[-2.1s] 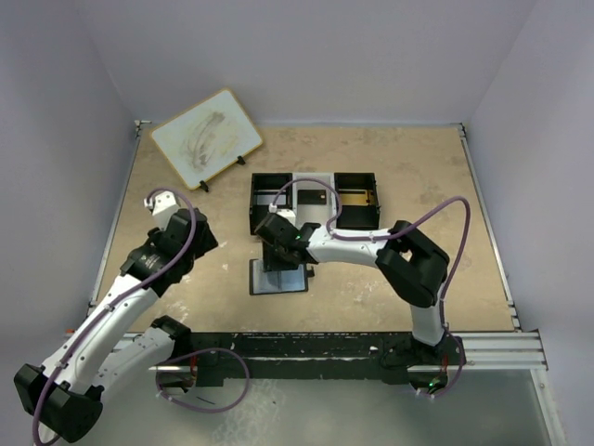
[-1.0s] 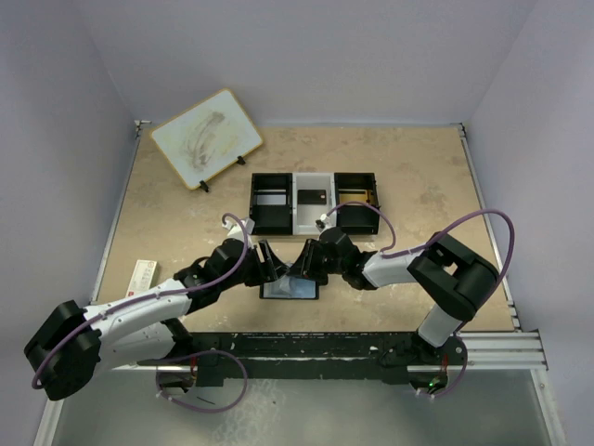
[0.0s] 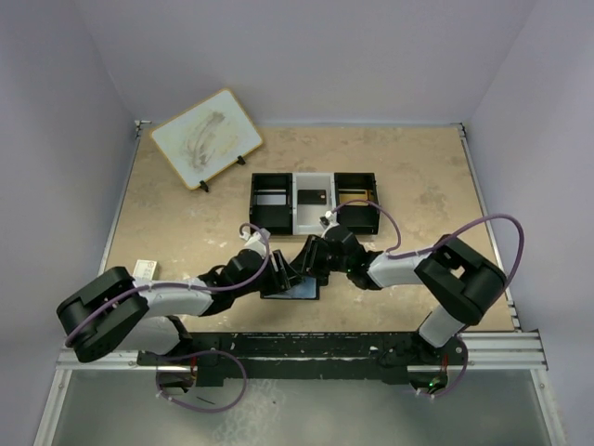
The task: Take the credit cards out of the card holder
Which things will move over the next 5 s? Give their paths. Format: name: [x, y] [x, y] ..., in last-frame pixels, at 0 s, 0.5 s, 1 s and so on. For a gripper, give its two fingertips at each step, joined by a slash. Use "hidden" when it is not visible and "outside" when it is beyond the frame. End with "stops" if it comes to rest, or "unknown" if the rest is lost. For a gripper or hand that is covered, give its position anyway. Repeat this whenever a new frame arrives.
robot's left gripper: [292, 282]/[303, 278] [306, 278]/[316, 275] [275, 259]/[291, 254] [222, 264]/[242, 253] [217, 264]/[236, 252] [218, 266]/[237, 254] [219, 266]/[237, 254] [219, 266]/[238, 254] [225, 267]/[244, 255] [219, 266]/[236, 254] [212, 267]/[229, 254]
robot's right gripper: [286, 268]/[294, 271] [305, 250]/[322, 256] [305, 248]/[323, 252] [271, 260]/[294, 260] [268, 269]/[291, 267] [270, 269]/[289, 268] [271, 268]/[290, 267] [272, 268]/[289, 267] [271, 269]/[286, 269] [264, 270]/[287, 269] [264, 274]/[286, 271]

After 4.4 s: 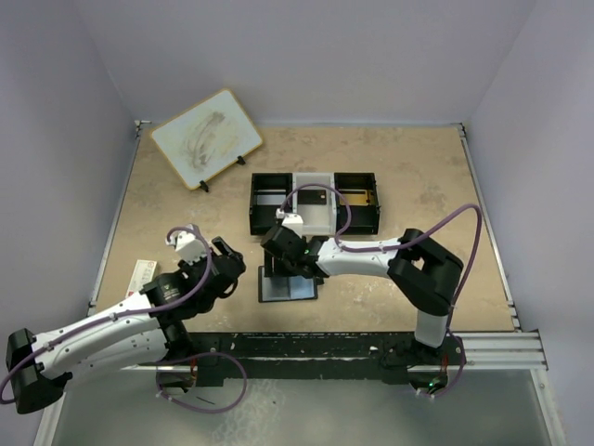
robot's left gripper: [221, 266]/[239, 254] [212, 267]/[229, 254] [213, 268]/[231, 255] [215, 267]/[232, 255] [216, 267]/[233, 255] [222, 268]/[240, 256] [252, 282]/[265, 276] [273, 287]/[281, 283] [280, 284]/[280, 284] [288, 278]/[294, 276] [297, 280]/[306, 278]
robot's right gripper: [266, 270]/[287, 269] [264, 273]/[286, 271] [265, 274]/[285, 272] [266, 273]/[286, 271] [268, 273]/[286, 271] [270, 271]/[286, 271] [270, 271]/[285, 272] [270, 271]/[285, 272] [266, 271]/[286, 272] [292, 256]/[314, 260] [318, 261]/[338, 266]

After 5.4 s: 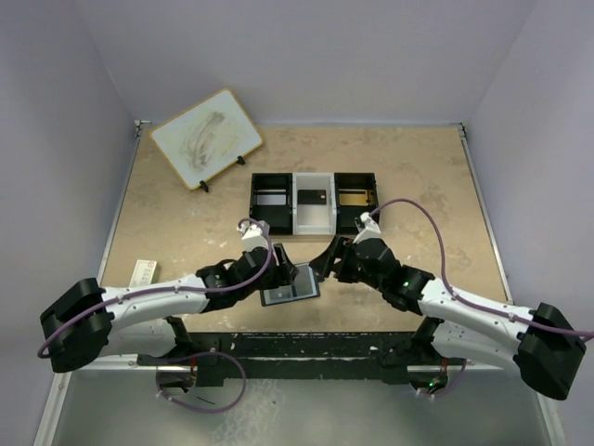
black card holder with clear sleeves: [290, 283] [290, 282] [290, 280] [296, 281] [305, 283] [311, 284] stops
robot's left gripper: [280, 272]/[296, 268] [268, 257]/[287, 255] [272, 267]/[289, 267] [285, 286]/[300, 286] [312, 307]/[325, 306] [295, 290]/[309, 289] [282, 270]/[305, 270] [288, 269]/[302, 269] [290, 273]/[293, 274] stops
robot's right gripper: [311, 263]/[328, 267] [297, 298]/[308, 302] [297, 284]/[306, 291] [303, 265]/[315, 271] [298, 261]/[313, 262] [307, 255]/[320, 258] [305, 269]/[312, 273] [306, 275]/[311, 278] [305, 274]/[309, 277] [308, 276]/[309, 278] [313, 279]/[313, 279]

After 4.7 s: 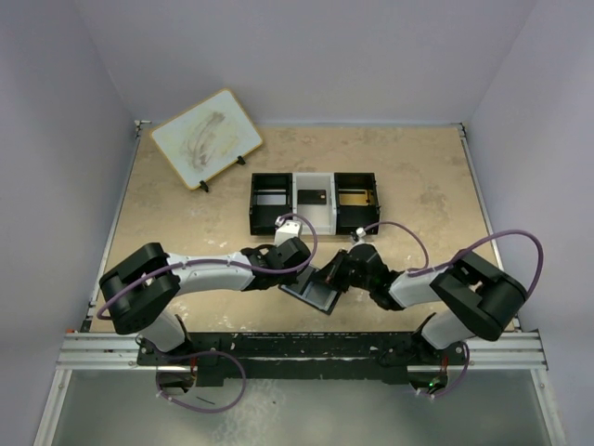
black credit card: [302, 280] [304, 280] [307, 281] [310, 282] [311, 282] [312, 282] [315, 279] [325, 271] [335, 238] [324, 204] [318, 194]
robot's left gripper: [292, 274]/[292, 274] [292, 274]/[292, 274] [296, 273]/[302, 273] [299, 275]/[300, 276] [298, 276]/[299, 276] [298, 276]/[298, 276] [295, 277]/[295, 277] [291, 276]/[293, 276] [263, 253]/[284, 252] [208, 225]/[231, 218] [192, 226]/[218, 218]
robot's right gripper: [310, 277]/[310, 277] [316, 281]/[316, 281] [317, 281]/[317, 281] [316, 280]/[317, 281] [311, 280]/[314, 281] [311, 282]/[312, 283] [312, 279]/[312, 279] [328, 275]/[328, 275] [340, 241]/[340, 241] [327, 209]/[327, 209] [322, 188]/[322, 188]

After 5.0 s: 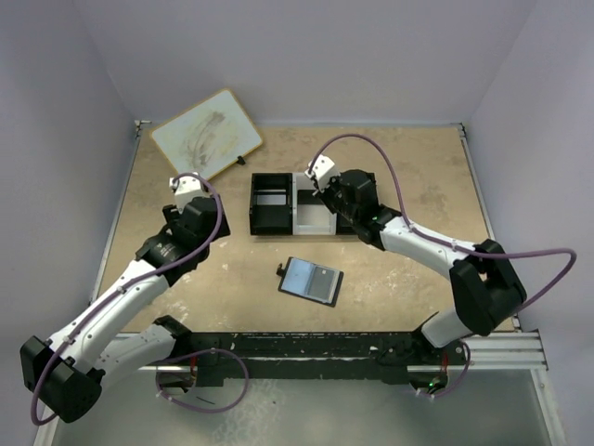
robot's left gripper: [192, 226]/[217, 218] [183, 225]/[210, 217] [176, 223]/[202, 213] [167, 223]/[193, 211] [167, 223]/[193, 212] [167, 224]/[194, 212] [167, 224]/[193, 213] [167, 224]/[193, 213] [168, 224]/[194, 213] [199, 226]/[224, 217] [245, 267]/[265, 262]
robot's right gripper: [322, 188]/[322, 188] [315, 185]/[315, 185] [316, 190]/[316, 190] [314, 187]/[314, 187] [313, 189]/[314, 188] [311, 195]/[313, 188] [310, 198]/[313, 192] [310, 199]/[313, 192] [314, 179]/[320, 174] [324, 227]/[331, 225] [327, 266]/[332, 267]

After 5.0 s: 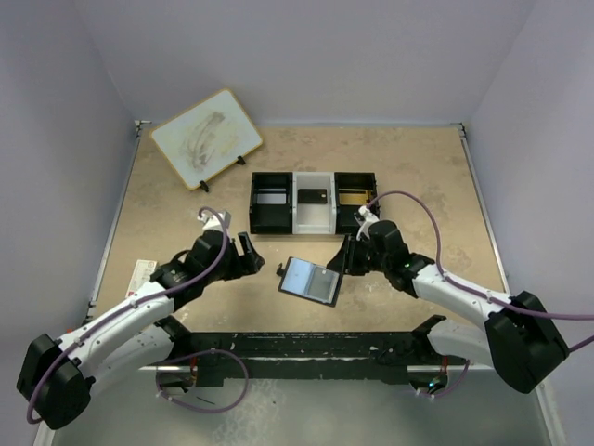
robot's left gripper: [242, 266]/[263, 260] [256, 273]/[275, 269] [265, 279]/[282, 276] [279, 281]/[285, 280] [280, 281]/[282, 281] [280, 282]/[280, 282] [280, 283]/[280, 283] [280, 282]/[280, 282] [273, 277]/[286, 277] [272, 280]/[289, 280] [276, 280]/[292, 280]
robot's right gripper: [327, 265]/[332, 265] [328, 274]/[333, 275] [328, 277]/[332, 278] [327, 277]/[330, 279] [329, 279]/[332, 282] [330, 276]/[335, 279] [330, 279]/[334, 282] [327, 276]/[332, 279] stops

